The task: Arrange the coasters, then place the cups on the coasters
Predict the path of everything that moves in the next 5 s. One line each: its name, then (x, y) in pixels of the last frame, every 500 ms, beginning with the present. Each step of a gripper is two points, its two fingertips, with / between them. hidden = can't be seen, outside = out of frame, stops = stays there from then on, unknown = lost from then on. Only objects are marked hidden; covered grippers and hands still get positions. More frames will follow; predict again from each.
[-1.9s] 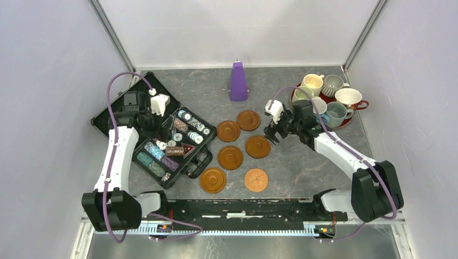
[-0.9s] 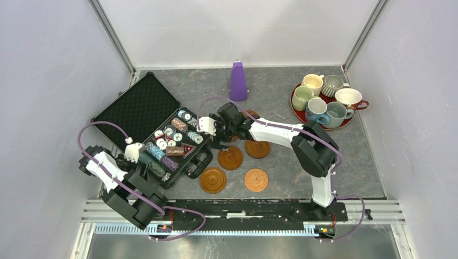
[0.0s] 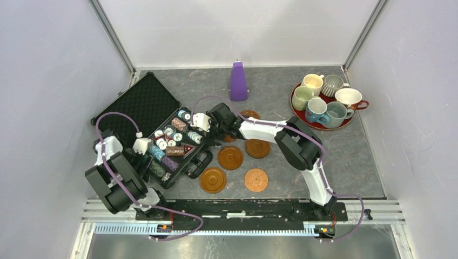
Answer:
black poker chip case: (154, 129) (156, 111) (159, 95) (162, 92) (162, 92) (162, 92) (162, 92) (162, 92) (161, 89) (160, 86) (159, 85)
robot's left gripper: (134, 175)/(148, 180) (131, 151)/(146, 154) (127, 127)/(143, 128) (125, 108)/(144, 112) (177, 129)/(189, 143) (203, 157)/(208, 174) (205, 158)/(209, 172) (193, 151)/(201, 165) (173, 137)/(183, 144) (168, 139)/(174, 142) (159, 133)/(172, 138)
robot's right gripper: (211, 142)/(214, 125) (211, 122)/(217, 105) (211, 111)/(219, 95) (213, 112)/(220, 93) (249, 139)/(255, 121) (264, 164)/(267, 146) (260, 168)/(263, 150) (259, 162)/(264, 144) (234, 130)/(240, 115) (215, 123)/(222, 109) (223, 126)/(229, 112)

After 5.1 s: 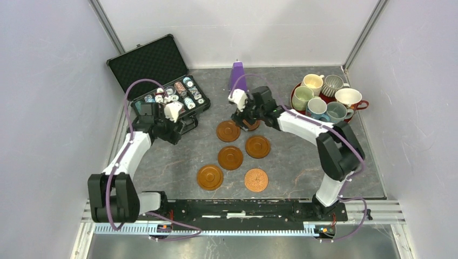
brown wooden coaster: (228, 131) (228, 131) (228, 131) (227, 128) (226, 125) (225, 123) (227, 118) stops
brown wooden coaster: (248, 120) (248, 120) (249, 119) (254, 117) stops
robot's left gripper: (166, 129)/(180, 137) (205, 121)/(216, 131) (215, 114)/(224, 123) (218, 106)/(227, 113) (215, 108)/(226, 117) (217, 114)/(226, 121) (220, 107)/(228, 113) (217, 106)/(229, 115) (212, 121)/(223, 131) (218, 140)/(227, 152) (221, 142)/(229, 153)
robot's right gripper: (236, 124)/(243, 110) (250, 123)/(258, 111) (254, 118)/(261, 110) (264, 113)/(272, 106) (261, 117)/(268, 110) (259, 115)/(266, 110) (258, 111)/(265, 107) (257, 112)/(266, 105) (261, 119)/(270, 108) (260, 145)/(267, 135) (259, 144)/(265, 135)

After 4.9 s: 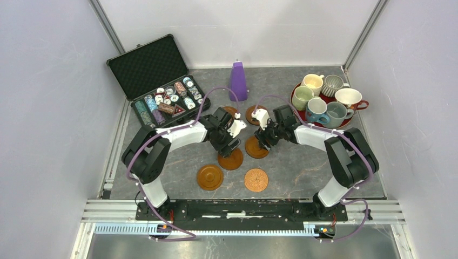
brown wooden coaster: (230, 157) (230, 148) (230, 145) stops
brown wooden coaster: (210, 177) (210, 177) (210, 177) (210, 177) (210, 177) (210, 177) (210, 177) (215, 176) (222, 173) (225, 172) (225, 172)
light orange woven coaster: (256, 180) (256, 180) (256, 180) (256, 180) (256, 180) (256, 180) (256, 180) (260, 173) stops
robot's left gripper: (220, 144)/(229, 155) (221, 135)/(228, 143) (221, 132)/(228, 139) (218, 130)/(227, 139) (206, 122)/(216, 137) (200, 154)/(205, 171) (206, 160)/(209, 177) (217, 162)/(218, 174) (226, 159)/(227, 171) (228, 159)/(230, 171) (228, 153)/(231, 166)
robot's right gripper: (259, 146)/(265, 136) (257, 137)/(263, 130) (257, 136)/(261, 129) (258, 137)/(264, 129) (258, 131)/(265, 118) (257, 169)/(260, 153) (255, 176)/(256, 160) (257, 170)/(259, 157) (262, 163)/(264, 152) stops

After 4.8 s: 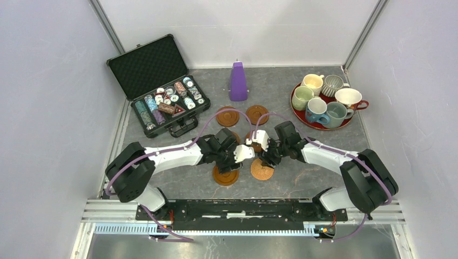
round red tray: (323, 105) (323, 105) (323, 105) (323, 105) (323, 105) (322, 107) (322, 112) (323, 124) stops
blue mug: (317, 110) (317, 110) (317, 110) (317, 110) (317, 110) (317, 113) (318, 119) (320, 131) stops
light green mug: (303, 98) (303, 98) (303, 98) (303, 98) (303, 98) (303, 101) (303, 108) (304, 120) stops
pale yellow mug: (313, 84) (313, 84) (313, 84) (313, 84) (313, 84) (312, 87) (311, 92) (310, 103) stops
ribbed grey cup: (333, 85) (333, 85) (333, 85) (333, 85) (333, 85) (332, 87) (332, 92) (332, 101) stops
red cup with white interior: (350, 99) (350, 99) (350, 99) (350, 99) (350, 99) (350, 101) (351, 105) (352, 114) stops
grey-green mug: (337, 114) (337, 114) (337, 114) (337, 114) (337, 114) (337, 116) (338, 122) (340, 134) stops
robot's left gripper: (229, 158)/(231, 170) (222, 142)/(228, 156) (212, 140)/(220, 155) stops
robot's right gripper: (261, 165)/(263, 155) (260, 167)/(262, 157) (263, 160)/(268, 146) (290, 132)/(299, 121) (295, 126)/(304, 117) (304, 127)/(307, 124) (309, 133)/(309, 133) (311, 154)/(313, 149) (306, 147)/(312, 135) (330, 148)/(339, 138) (328, 155)/(336, 147)

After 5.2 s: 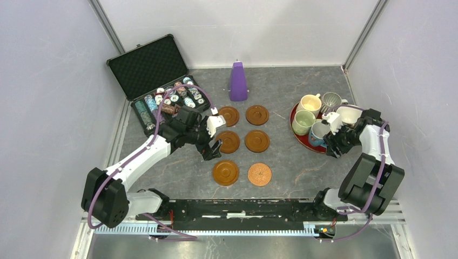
blue mug: (321, 133) (319, 134) (318, 136) (321, 135) (299, 121) (256, 104) (235, 100) (230, 104) (228, 105) stops
robot's left gripper: (213, 139)/(221, 155) (213, 139)/(221, 155) (213, 139)/(221, 155) (213, 139)/(221, 155) (203, 125)/(214, 137) (184, 117)/(199, 124) stops
robot's right gripper: (326, 153)/(333, 145) (324, 148)/(329, 143) (325, 149)/(326, 147) (330, 149)/(332, 148) (311, 135)/(312, 133) (263, 115)/(265, 113) (244, 111)/(246, 109) (238, 115)/(240, 113) (237, 117)/(239, 115) stops

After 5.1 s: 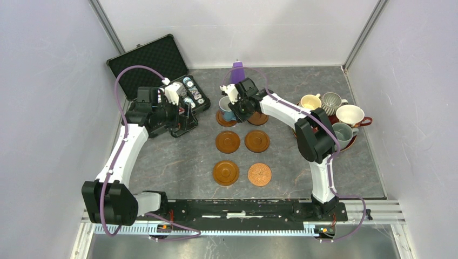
light green mug: hidden hidden (304, 122) (304, 122) (304, 122) (304, 122) (304, 123) (304, 123) (304, 124) (302, 120) (296, 112)
robot's right gripper: (238, 120)/(240, 119) (234, 123)/(242, 115) (242, 129)/(252, 115) (286, 117)/(298, 102) (317, 130)/(326, 116) (320, 129)/(327, 113) (314, 132)/(319, 119) (310, 139)/(316, 128) (310, 136)/(314, 132) (313, 132)/(315, 130) (289, 119)/(291, 117)

